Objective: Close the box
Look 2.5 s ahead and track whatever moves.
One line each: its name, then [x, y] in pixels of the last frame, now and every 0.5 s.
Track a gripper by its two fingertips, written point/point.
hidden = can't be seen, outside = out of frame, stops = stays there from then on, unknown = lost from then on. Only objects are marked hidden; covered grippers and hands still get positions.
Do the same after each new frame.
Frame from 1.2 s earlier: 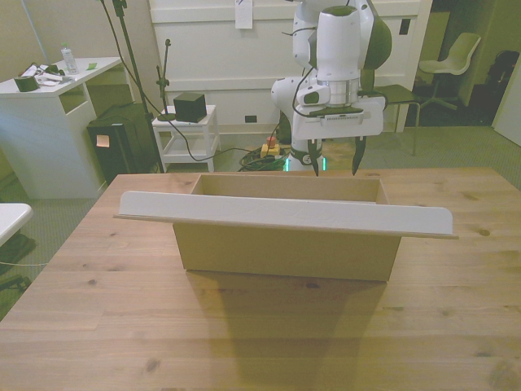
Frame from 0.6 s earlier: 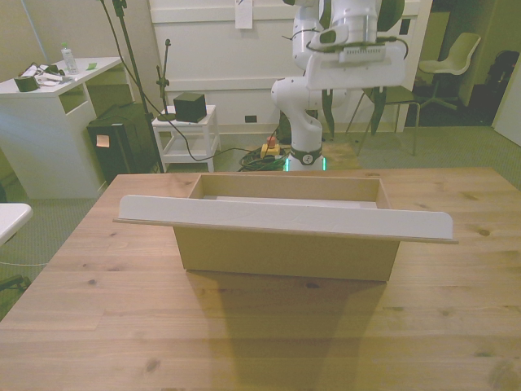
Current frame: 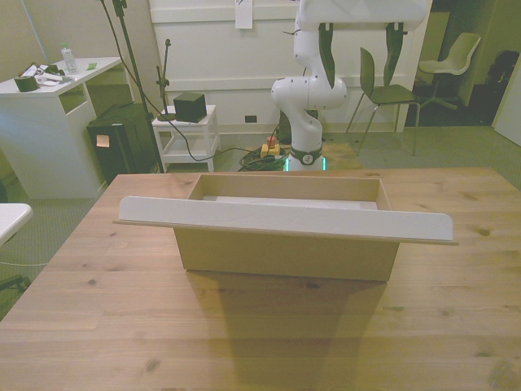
brown cardboard box with hinged lid: [287, 226] [287, 226] [287, 226] [287, 226] [287, 226] [287, 210]
robot gripper: [332, 89]/[385, 88] [311, 100]/[379, 102] [290, 130]/[366, 136] [269, 192]/[348, 201] [248, 266]/[331, 279] [269, 241]/[339, 243]

